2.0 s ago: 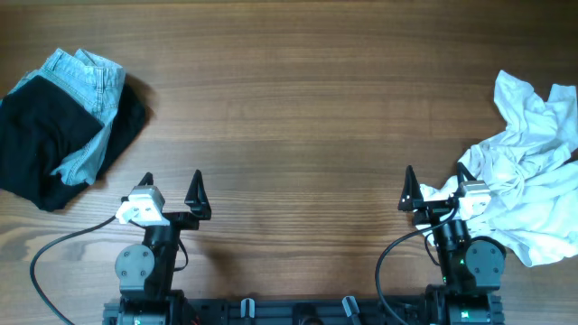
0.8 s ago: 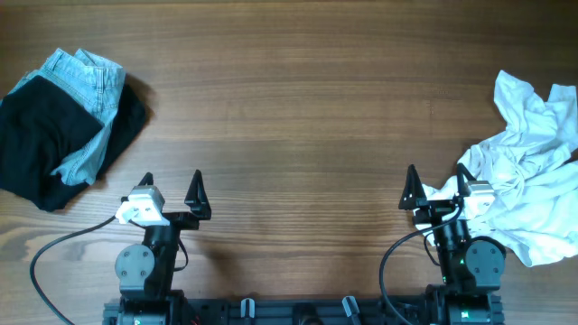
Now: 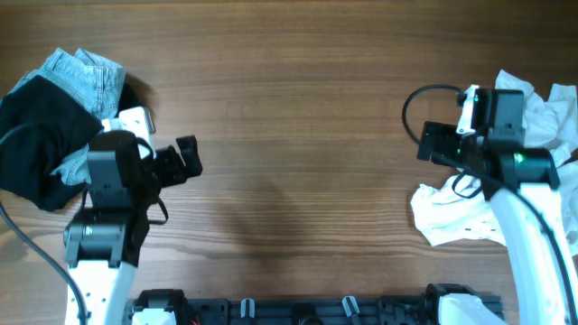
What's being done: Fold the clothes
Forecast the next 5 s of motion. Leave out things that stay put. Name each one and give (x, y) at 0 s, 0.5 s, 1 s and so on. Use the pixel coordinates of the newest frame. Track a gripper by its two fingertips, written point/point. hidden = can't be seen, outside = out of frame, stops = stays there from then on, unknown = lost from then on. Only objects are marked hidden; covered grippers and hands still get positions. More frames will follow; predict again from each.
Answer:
white t-shirt: (515, 184) (515, 184) (438, 140) (357, 113) (331, 116) (306, 118) (291, 120) (285, 120) (275, 120) (274, 122) (274, 125)
robot's left gripper: (146, 152)/(193, 141) (147, 149)/(193, 138) (145, 139)/(191, 129) (200, 138)/(238, 131) (301, 165)/(322, 162) (239, 134)/(239, 134) (195, 179)/(226, 154) (284, 203)/(286, 201) (175, 197)/(175, 197) stops
robot's right gripper: (427, 137)/(475, 145) (488, 159)/(512, 176) (355, 64)/(359, 63) (403, 112)/(446, 123) (417, 123)/(459, 136) (422, 130)/(465, 146) (410, 131)/(451, 145) (409, 134)/(450, 148) (403, 132)/(437, 149) (408, 131)/(412, 134) (398, 139)/(418, 146)

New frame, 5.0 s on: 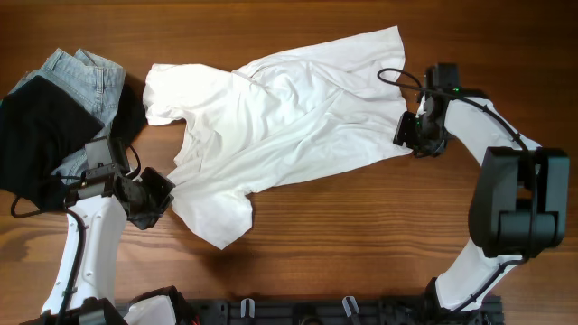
white t-shirt: (274, 125) (274, 125) (274, 127) (275, 127) (280, 130) (281, 131) (279, 131) (279, 131) (294, 118) (304, 91) (298, 5)
robot's left gripper: (172, 198)/(172, 198) (171, 197)/(171, 197) (171, 196)/(171, 196) (171, 196)/(171, 196) (171, 196)/(171, 196) (170, 197)/(171, 196) (171, 196)/(171, 196) (178, 184)/(178, 184) (102, 66)/(102, 66) outside outside
robot's right gripper: (398, 139)/(418, 146) (399, 154)/(413, 158) (402, 163)/(424, 169) (402, 166)/(403, 166) (418, 152)/(426, 154) (421, 162)/(450, 173) (414, 166)/(414, 166) (415, 171)/(416, 171) (520, 68)/(521, 69) outside outside

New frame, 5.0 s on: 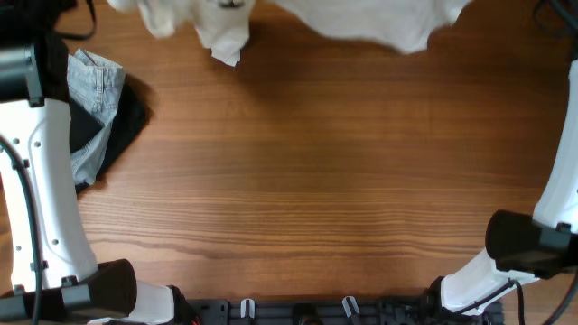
white t-shirt: (298, 5) (317, 90) (316, 110) (310, 113) stops
robot's left gripper: outside (199, 152)/(199, 152) (157, 189)/(157, 189) (177, 121)/(177, 121) (177, 161)/(193, 148) (177, 162)/(194, 150) (177, 162)/(194, 150) (177, 162)/(194, 150) (178, 163)/(194, 150) (180, 145)/(196, 133) (237, 151)/(262, 150)
robot's right gripper: outside (469, 138)/(470, 138) (479, 181)/(480, 181) (468, 107)/(471, 109) (452, 130)/(467, 136) (431, 139)/(446, 148) (423, 138)/(436, 148) (422, 149)/(430, 156) (431, 144)/(432, 145) (428, 117)/(439, 127) (432, 142)/(442, 149)

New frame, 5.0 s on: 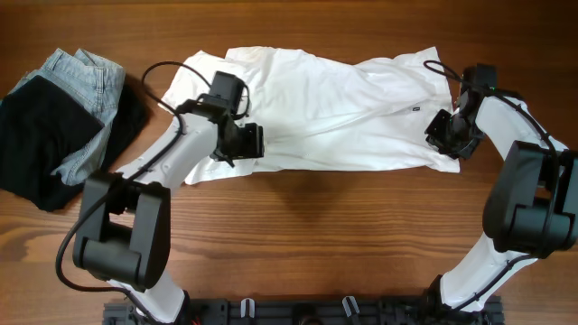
white t-shirt: (309, 114) (308, 114) (308, 114) (307, 116) (309, 128) (310, 139) (309, 146) stops
robot's left gripper: (237, 151)/(262, 150) (236, 157)/(255, 157) (248, 160)/(266, 161) (236, 89)/(239, 89) (174, 150)/(187, 145) (179, 202)/(185, 199) (166, 78)/(195, 69) (225, 76)/(245, 74) (230, 76)/(230, 76) (228, 74)/(228, 74) (227, 85)/(227, 85)
robot's right gripper: (432, 142)/(442, 149) (432, 142)/(442, 149) (432, 143)/(442, 149) (432, 143)/(442, 149) (439, 153)/(449, 159) (459, 192)/(468, 198) (454, 129)/(477, 142) (450, 128)/(474, 141) (461, 88)/(484, 99) (427, 77)/(447, 84) (438, 83)/(438, 83)

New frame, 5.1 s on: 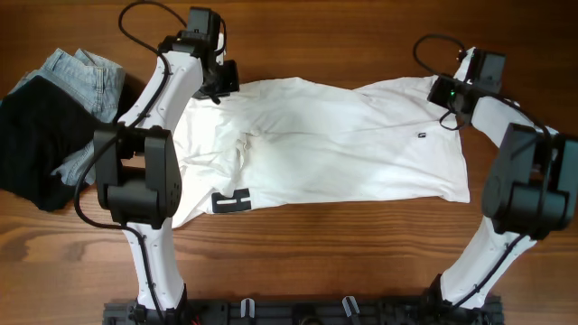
white t-shirt: (309, 146) (311, 146) (311, 146) (311, 148) (311, 156) (311, 165) (311, 170) stops
robot's left gripper: (227, 89)/(227, 89) (224, 102)/(225, 102) (225, 98)/(225, 98) (224, 98)/(224, 98) (200, 150)/(200, 150) (195, 145)/(212, 140) (197, 157)/(201, 155) (198, 179)/(198, 179) (194, 196)/(194, 196) (189, 206)/(202, 198) (197, 206)/(197, 206)
robot's right gripper: (442, 86)/(442, 86) (454, 81)/(462, 84) (439, 73)/(459, 80) (457, 91)/(458, 91) (472, 144)/(472, 144) (467, 152)/(477, 155) stops

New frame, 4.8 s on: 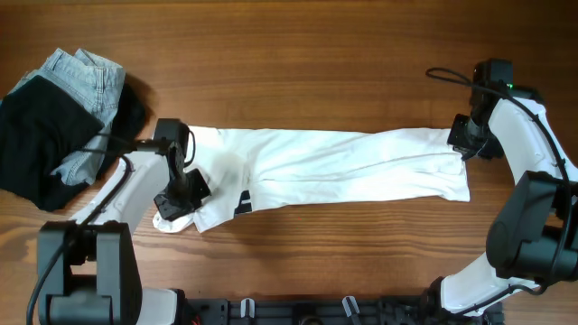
white t-shirt: (309, 171) (309, 171) (309, 171) (308, 171) (308, 171) (309, 171) (311, 171) (309, 172) (279, 173) stops
robot's left gripper: (196, 211)/(196, 210) (211, 198)/(211, 198) (238, 154)/(240, 153) (223, 202)/(237, 196) (251, 168)/(251, 168) (201, 162)/(216, 151) (191, 165)/(207, 153) (191, 165)/(207, 153) (191, 168)/(207, 156) (177, 178)/(203, 162) (186, 173)/(208, 164)
robot's right gripper: (466, 148)/(477, 151) (466, 148)/(477, 151) (466, 149)/(478, 152) (464, 149)/(476, 152) (464, 147)/(476, 151) (455, 152)/(482, 163) (449, 164)/(451, 164) (442, 148)/(444, 148) (337, 152)/(338, 152) (319, 151)/(352, 150) (341, 144)/(376, 145)

